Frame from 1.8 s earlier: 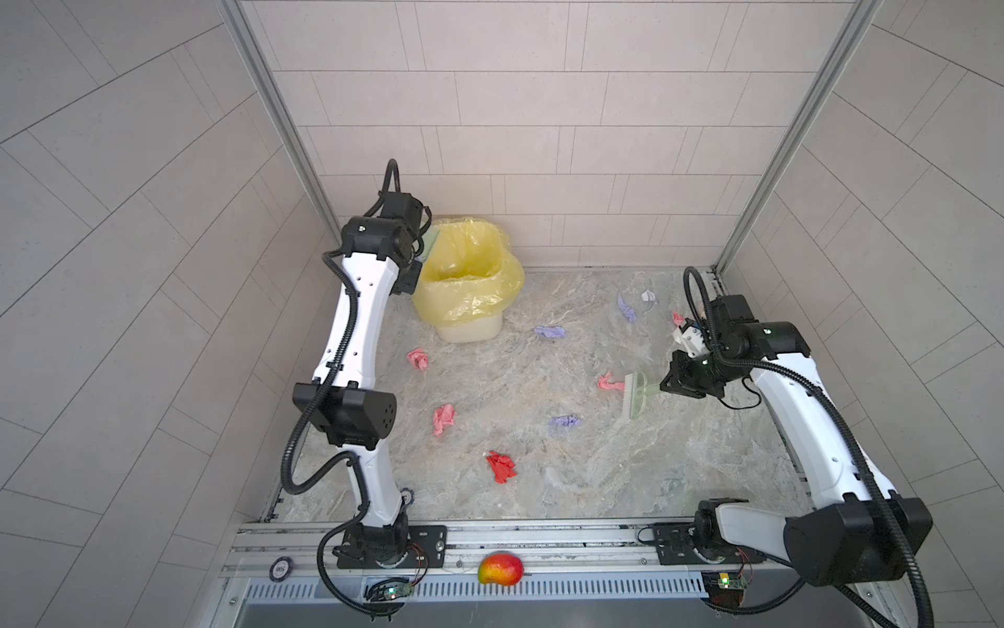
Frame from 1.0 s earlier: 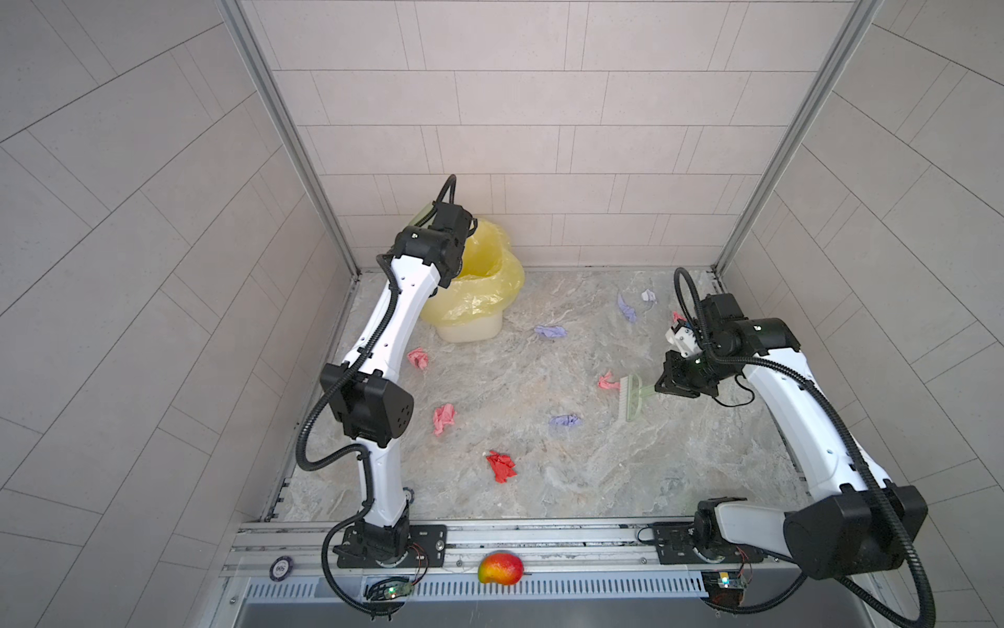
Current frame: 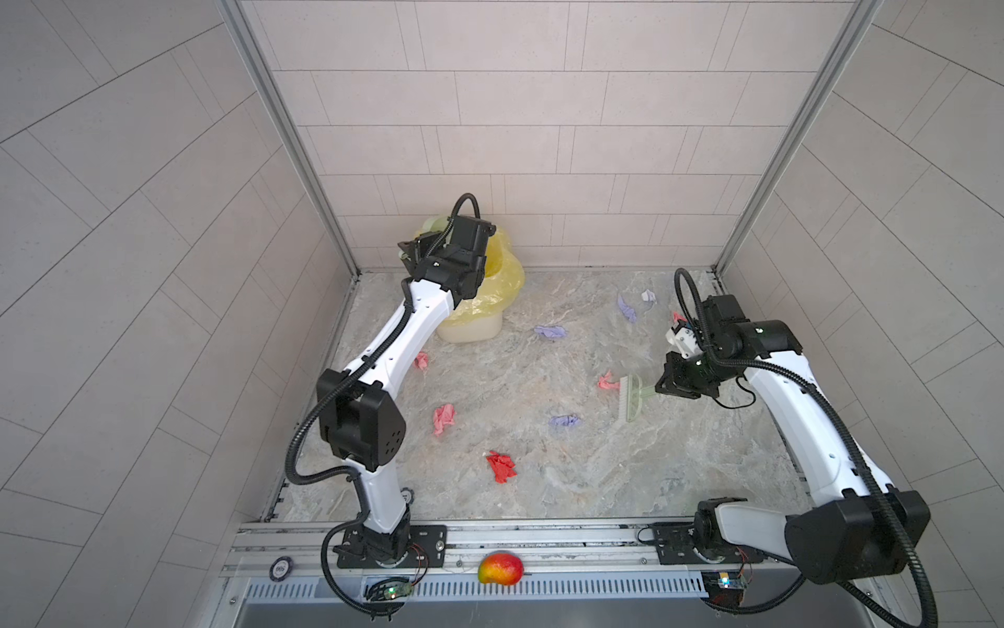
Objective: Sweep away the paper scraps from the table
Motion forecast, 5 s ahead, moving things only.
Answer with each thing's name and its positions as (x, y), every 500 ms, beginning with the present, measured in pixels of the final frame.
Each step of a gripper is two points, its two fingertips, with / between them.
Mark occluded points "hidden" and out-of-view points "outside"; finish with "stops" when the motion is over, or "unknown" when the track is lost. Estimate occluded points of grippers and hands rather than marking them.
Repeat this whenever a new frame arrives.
green dustpan: (442, 235) (442, 223) (509, 236) (552, 310) (567, 354) (568, 368) (569, 382) stops
green hand brush: (642, 396) (643, 396) (665, 383) (662, 371) (654, 365) (648, 364) (643, 363) (638, 364) (627, 366) (604, 363) (615, 355)
pink paper scrap: (612, 383) (612, 383) (612, 383) (612, 383) (612, 383) (612, 383) (612, 383) (612, 383) (607, 383) (584, 378) (585, 378)
left gripper: (427, 248)/(431, 254) (427, 240)/(431, 246) (493, 257)/(501, 262) (532, 322)/(539, 328) (546, 358)/(552, 364) (549, 365)/(553, 372) (552, 372)/(555, 380) stops
right gripper: (657, 386)/(659, 392) (659, 386)/(660, 392) (677, 374)/(680, 381) (667, 362)/(673, 366) (656, 355)/(663, 358) (650, 353)/(656, 355) (643, 351)/(649, 352) (638, 352)/(645, 353) (629, 352)/(635, 355) (612, 350)/(617, 355) (617, 341)/(623, 344)

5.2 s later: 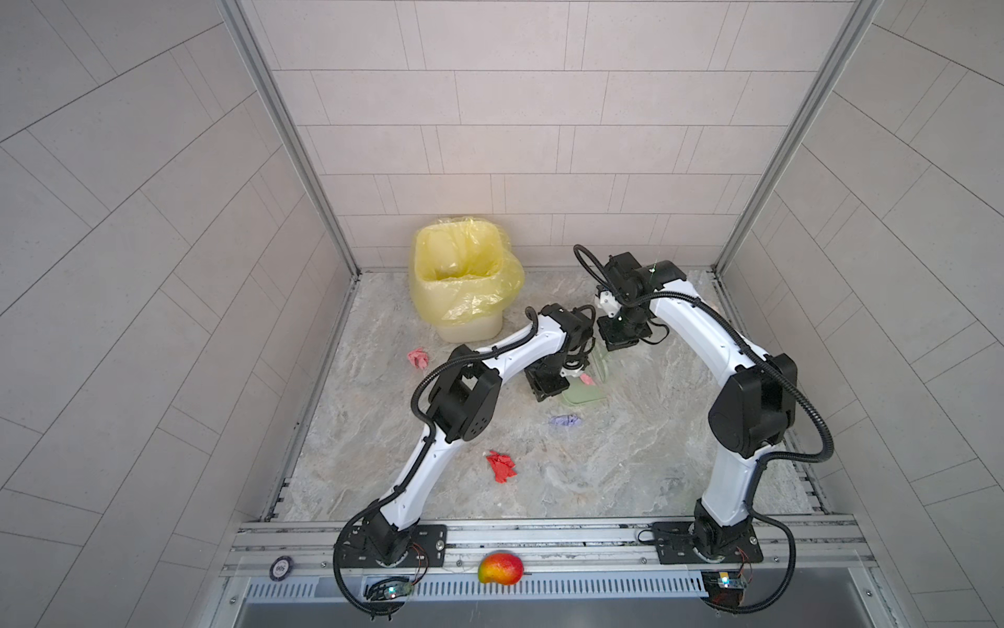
green dustpan: (574, 388) (574, 388) (576, 380) (568, 362) (527, 322) (486, 283) (465, 265) (447, 250) (436, 238) stops
green hand brush: (601, 356) (595, 361) (608, 351) (626, 342) (632, 351) (638, 360) (637, 365) (635, 370) stops
pink paper scrap: (585, 378) (578, 384) (579, 378) (572, 361) (527, 329) (483, 298) hidden hidden hidden hidden hidden
left gripper: (557, 375)/(560, 383) (557, 375)/(560, 383) (557, 371)/(560, 379) (546, 359)/(549, 367) (504, 327)/(509, 334) (462, 295)/(468, 301) (445, 278)/(451, 284) (432, 265)/(438, 270) (423, 253)/(429, 258) stops
right gripper: (604, 342)/(610, 345) (600, 345)/(606, 349) (617, 337)/(620, 343) (639, 331)/(640, 337) (645, 341)/(647, 347) (652, 350)/(653, 357) (651, 355)/(653, 362) (649, 360)/(651, 366) stops

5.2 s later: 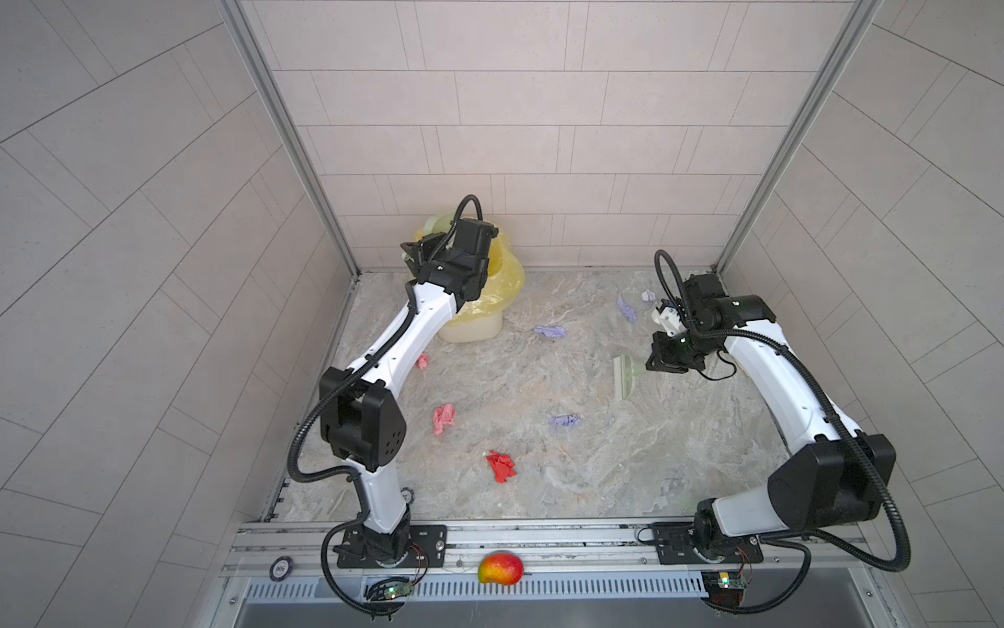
green dustpan: (444, 237) (471, 212) (547, 279) (558, 332) (562, 358) (563, 363) (565, 365) (574, 375) (582, 379) (590, 386) (595, 389)
green hand brush: (635, 375) (653, 363) (676, 327) (644, 304) (627, 294) (624, 298) (624, 322) (635, 338) (639, 351) stops
purple paper scrap: (626, 309) (626, 309) (626, 309) hidden hidden (626, 314) (624, 344) (621, 372) stops
left gripper: (428, 250)/(433, 256) (457, 235)/(463, 240) (530, 298)/(537, 303) (537, 343)/(543, 349) (540, 364)/(547, 371) (541, 367)/(547, 374) (543, 369)/(549, 375) (551, 374)/(557, 382) (561, 374)/(566, 382) (571, 376)/(574, 384) (576, 377)/(579, 385)
right gripper: (648, 364)/(649, 371) (664, 353)/(665, 360) (676, 325)/(682, 328) (643, 303)/(649, 303) (626, 291)/(632, 291) (623, 294)/(629, 294) (623, 316)/(629, 316) (632, 328)/(638, 328) (633, 339)/(640, 337) stops

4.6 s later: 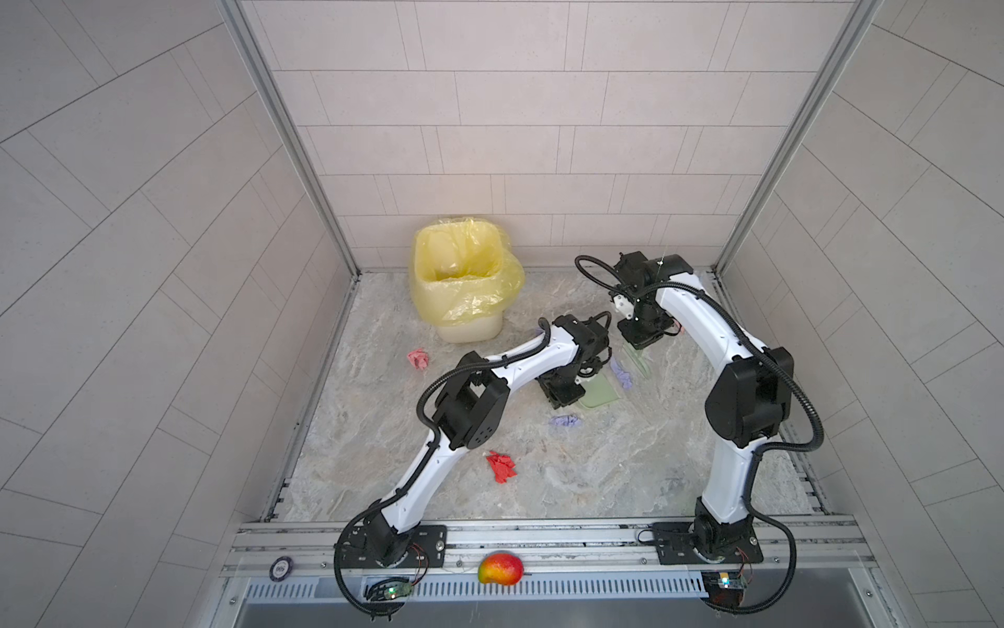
green dustpan: (591, 388) (596, 389) (596, 390) (595, 391) (594, 380) (593, 362) (574, 337) (527, 301) (475, 272) (414, 253) (425, 240)
purple paper scrap: (621, 374) (621, 374) (620, 374) (604, 383) (593, 379) (592, 361) (572, 338) (523, 306) (494, 287) hidden hidden
left gripper: (573, 377)/(576, 385) (577, 377)/(580, 385) (578, 377)/(582, 385) (578, 377)/(581, 385) (575, 369)/(579, 377) (572, 356)/(576, 364) (550, 337)/(555, 344) (502, 307)/(508, 314) (452, 283)/(458, 288) (397, 267)/(405, 272) (413, 254)/(419, 259)
right gripper: (631, 342)/(637, 341) (629, 342)/(635, 341) (628, 345)/(634, 344) (622, 353)/(628, 355) (630, 355)/(636, 359) (650, 351)/(654, 357) (660, 350)/(663, 356) (657, 353)/(659, 359) (654, 355)/(655, 361) stops

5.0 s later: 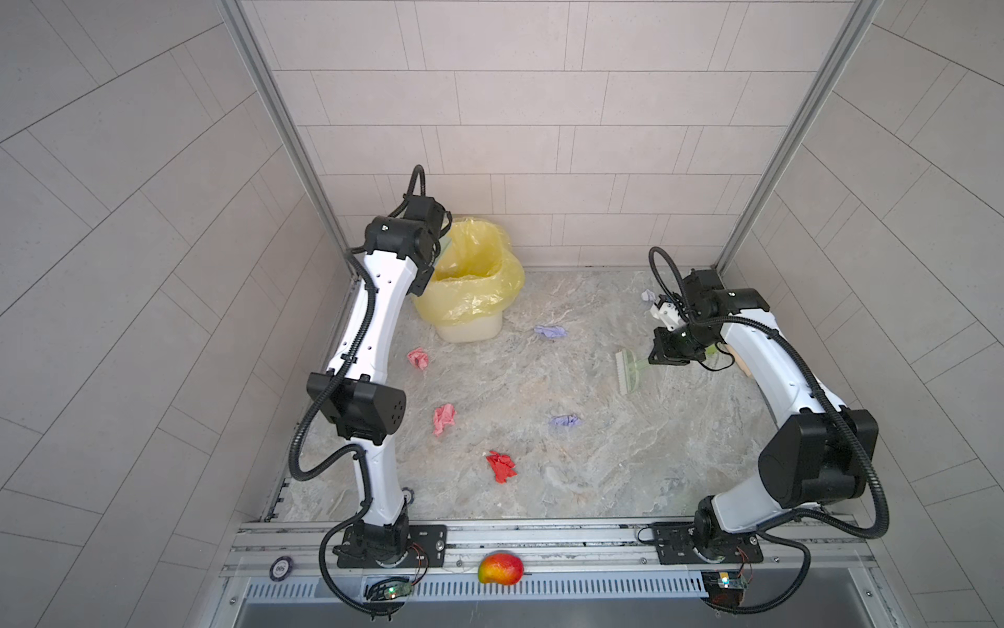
green dustpan: (425, 240) (436, 228) (458, 237) (450, 233) (447, 214) (483, 225) (535, 276) (570, 317) (576, 331) (577, 339) (577, 344)
green hand brush: (637, 369) (635, 371) (635, 374) (635, 374) (635, 374) (645, 359) (671, 333) (685, 307) (685, 301) (682, 301) (668, 316)
pink paper scrap: hidden hidden hidden hidden hidden hidden hidden (679, 320) (679, 320) (679, 320) (659, 341)
left gripper: (413, 254)/(419, 259) (427, 245)/(431, 251) (442, 251)/(447, 257) (435, 249)/(439, 255) (435, 237)/(439, 243) (466, 249)/(472, 254) (513, 294)/(519, 300) (544, 331)/(550, 337) (550, 342)/(557, 348) (552, 347)/(559, 353) (551, 351)/(558, 357)
right gripper: (649, 358)/(651, 364) (649, 358)/(651, 364) (648, 363)/(649, 369) (648, 362)/(650, 369) (649, 361)/(651, 368) (658, 352)/(660, 358) (676, 329)/(681, 333) (684, 304)/(691, 306) (683, 298)/(689, 298) (679, 297)/(686, 297) (666, 310)/(673, 310)

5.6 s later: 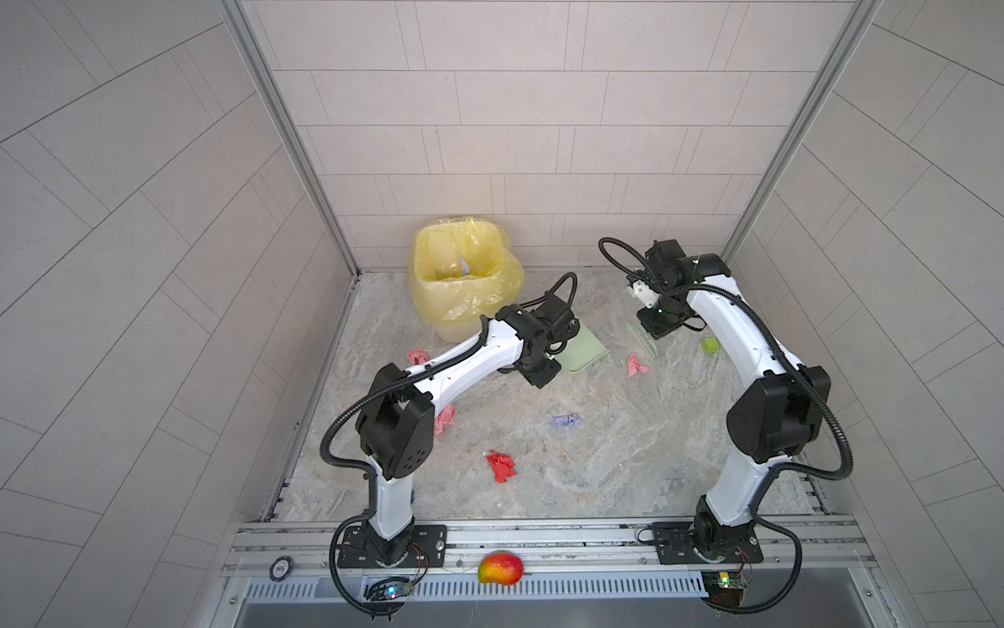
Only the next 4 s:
green dustpan: (576, 350) (583, 362) (590, 375) (597, 386) (599, 392) (599, 392) (598, 392) (599, 384) (600, 374)
green hand brush: (651, 334) (648, 338) (644, 341) (641, 344) (640, 342) (635, 350) (625, 363) (636, 362) (652, 357)
pink paper scrap: (635, 366) (633, 367) (630, 369) (627, 371) (627, 371) (627, 371) (612, 380) (602, 378) (595, 373)
left gripper: (551, 355)/(557, 361) (559, 362)/(565, 369) (567, 369)/(573, 377) (575, 375)/(580, 383) (580, 377)/(584, 385) (582, 377)/(585, 385) (581, 377)/(584, 385) (580, 372)/(583, 380) (579, 365)/(582, 373)
right gripper: (651, 325)/(657, 327) (647, 328)/(653, 329) (643, 331)/(649, 331) (640, 333)/(646, 333) (637, 331)/(643, 331) (634, 339)/(640, 339) (626, 350)/(632, 352) (641, 350)/(646, 354) (661, 347)/(664, 353)

